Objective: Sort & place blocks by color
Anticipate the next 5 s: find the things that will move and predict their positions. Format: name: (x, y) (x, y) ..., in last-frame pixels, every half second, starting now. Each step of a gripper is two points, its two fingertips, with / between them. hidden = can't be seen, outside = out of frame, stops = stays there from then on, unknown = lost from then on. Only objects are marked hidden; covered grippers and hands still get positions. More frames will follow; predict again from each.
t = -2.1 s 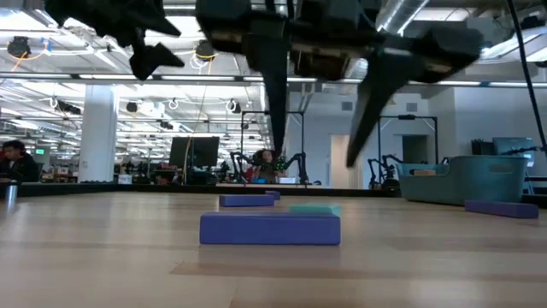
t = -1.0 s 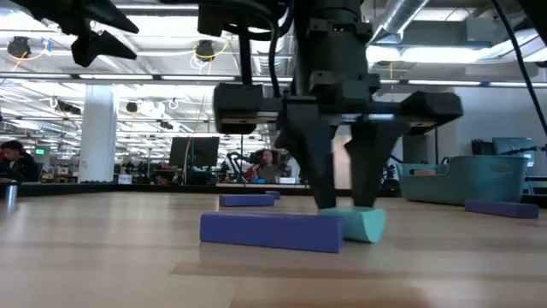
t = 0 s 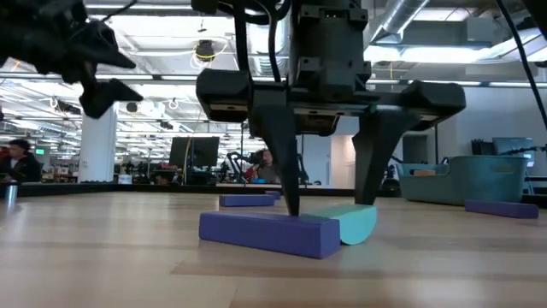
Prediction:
teal half-cylinder block: (340, 224) (359, 221) (370, 224) (386, 225) (403, 225) (430, 163) hidden hidden hidden hidden hidden
robot's left gripper: (141, 98)/(134, 69) (149, 111)/(134, 83) (161, 118)/(145, 91) (165, 120)/(150, 92) (183, 102)/(171, 77) (212, 82)/(207, 57) (229, 67)/(226, 34) (286, 38)/outside (295, 46)/(305, 10) (251, 91)/(267, 67) (234, 163)/(246, 159)
robot's right gripper: (296, 219)/(364, 222) (328, 219)/(397, 221) (329, 223)/(374, 224) (352, 228)/(409, 225) (373, 232)/(425, 227) (406, 213)/(429, 209) outside outside outside (543, 68)/outside (397, 47)/(416, 72)

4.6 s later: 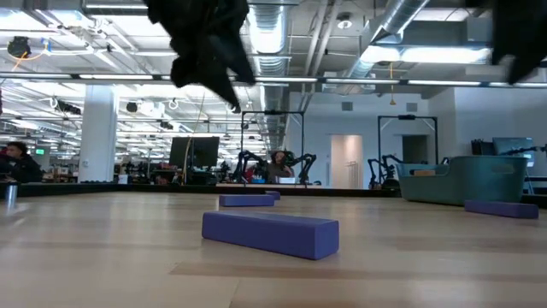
purple rectangular block: (246, 200) (246, 200) (252, 201) (259, 201) (254, 201) (250, 201) (250, 201) (250, 201) (252, 201) (216, 173) hidden
robot's left gripper: (239, 102)/(254, 84) (236, 177)/(247, 174) (247, 191)/(255, 190) (258, 208)/(261, 207) (259, 186)/(259, 186) (228, 114)/(228, 114) (187, 130)/(188, 130) (248, 165)/(256, 161) (245, 210)/(250, 213) (223, 185)/(225, 184) (128, 105)/(126, 101)
robot's right gripper: (495, 69)/(514, 87) (398, 51)/(418, 74) (395, 77)/(414, 91) (393, 80)/(411, 94) (401, 74)/(420, 90) (382, 79)/(403, 93) (377, 78)/(396, 94) (409, 76)/(430, 93) (425, 67)/(449, 87) (408, 75)/(432, 90) (401, 122)/(424, 131)

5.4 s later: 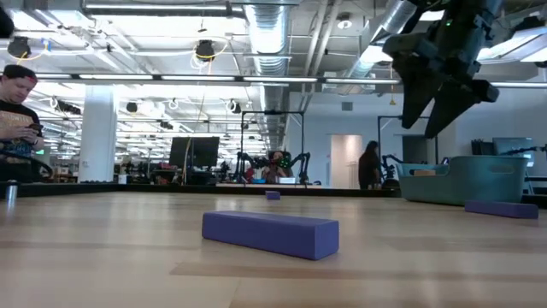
purple rectangular block: (502, 209) (502, 209) (492, 205) (467, 194) (432, 169) (354, 83) (291, 12) (264, 9) (146, 37) (27, 65) hidden
robot's left gripper: outside outside outside (36, 60)/(22, 31) (177, 45)/(177, 25) (262, 12)/outside (283, 24)/outside (293, 4)/outside (233, 46)/(233, 43) outside outside
robot's right gripper: (402, 129)/(426, 140) (411, 130)/(434, 142) (480, 190)/(507, 185) (498, 230)/(522, 223) (377, 155)/(381, 158) (293, 22)/(294, 28) (290, 1)/(291, 7) outside outside/(301, 9) (295, 111)/(303, 121) (257, 164)/(271, 171)

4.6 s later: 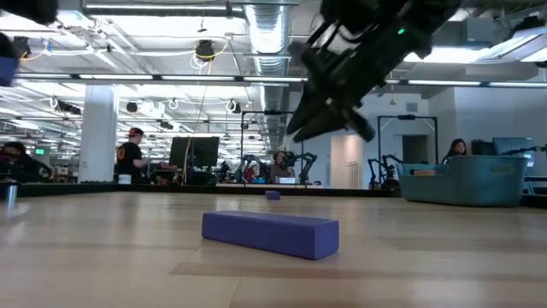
purple rectangular block: (273, 195) (273, 195) (273, 195) (273, 195) (273, 195) (275, 196) (289, 201) (296, 203) (287, 203) (281, 149) (279, 87)
robot's left gripper: outside outside outside outside outside outside outside (75, 93)/(71, 84) (116, 102)/(114, 96) (134, 110)/(137, 102) (200, 87)/(205, 73)
robot's right gripper: (285, 131)/(294, 139) (259, 168)/(275, 173) (259, 184)/(277, 185) (268, 180)/(271, 180) (270, 184)/(270, 184) (274, 197)/(274, 197) (292, 162)/(294, 162) (300, 192)/(323, 189) (287, 205)/(308, 207) (299, 178)/(304, 178) (273, 83)/(279, 86)

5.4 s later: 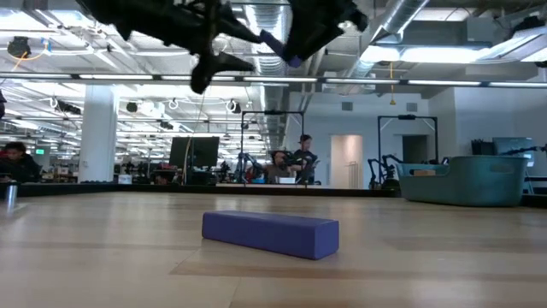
purple rectangular block: (280, 49) (282, 49) (283, 50) (283, 51) (279, 56) (263, 68) (244, 82) (216, 94) (167, 103) hidden hidden
robot's left gripper: (253, 67)/(259, 44) (291, 69)/(294, 40) (291, 64)/(295, 41) (294, 56)/(295, 39) (289, 61)/(289, 58) (285, 63)/(286, 60) (266, 75)/(267, 73) (222, 103)/(222, 102) (158, 111)/(159, 109) outside outside
robot's right gripper: (285, 59)/(290, 61) (324, 68)/(329, 65) (321, 69)/(326, 66) (290, 61)/(295, 59) (289, 65)/(293, 63) (292, 67)/(296, 65) (290, 91)/(294, 92) (297, 115)/(301, 119) (284, 81)/(287, 89) (288, 59)/(290, 69) (319, 116)/(323, 127)

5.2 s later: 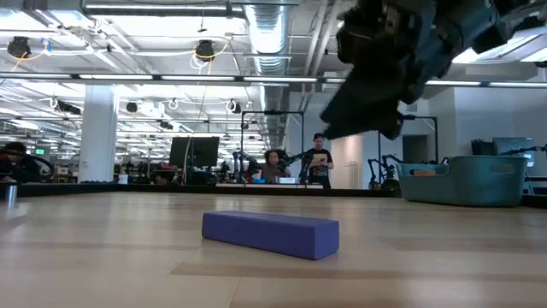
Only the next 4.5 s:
purple rectangular block: (270, 234) (270, 234) (270, 234) (265, 216) (267, 225) (265, 224) (254, 219) (234, 187) (227, 76) (221, 34)
robot's left gripper: outside outside outside outside outside outside (46, 61)/(28, 32) (133, 76)/(121, 60) (191, 58)/(181, 37) (226, 35)/(223, 14)
robot's right gripper: (319, 115)/(322, 133) (322, 183)/(295, 184) (330, 190)/(282, 183) (324, 235)/(288, 222) (301, 182)/(299, 182) (276, 227)/(267, 209) (274, 228)/(288, 225) (263, 199)/(268, 201) (248, 75)/(252, 84) (248, 43)/(252, 54)

